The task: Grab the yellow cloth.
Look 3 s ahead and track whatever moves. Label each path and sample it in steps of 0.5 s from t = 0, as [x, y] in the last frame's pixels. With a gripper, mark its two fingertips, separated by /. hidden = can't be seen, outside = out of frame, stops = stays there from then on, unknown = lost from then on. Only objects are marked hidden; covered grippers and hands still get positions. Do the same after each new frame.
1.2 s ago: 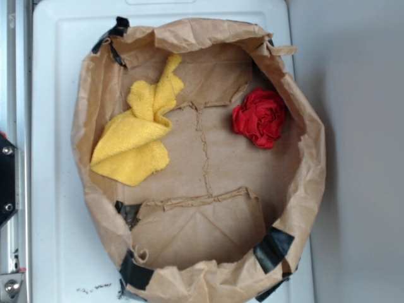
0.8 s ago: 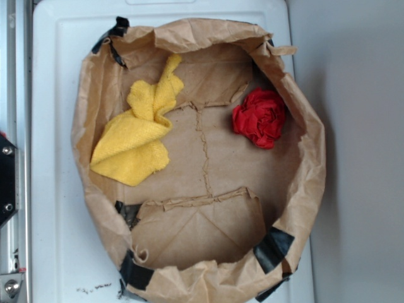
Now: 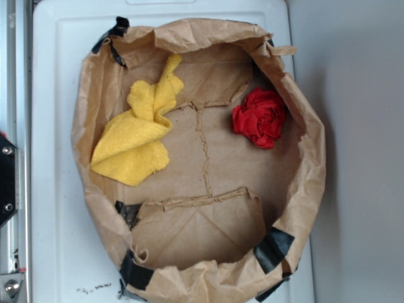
yellow cloth: [138, 129] [138, 129] [138, 129] [138, 129] [138, 129] [144, 132] [149, 134]
gripper: outside outside [107, 104]/[47, 104] [155, 107]/[102, 107] [193, 114]/[145, 114] [184, 116]/[151, 116] [175, 119]/[157, 119]

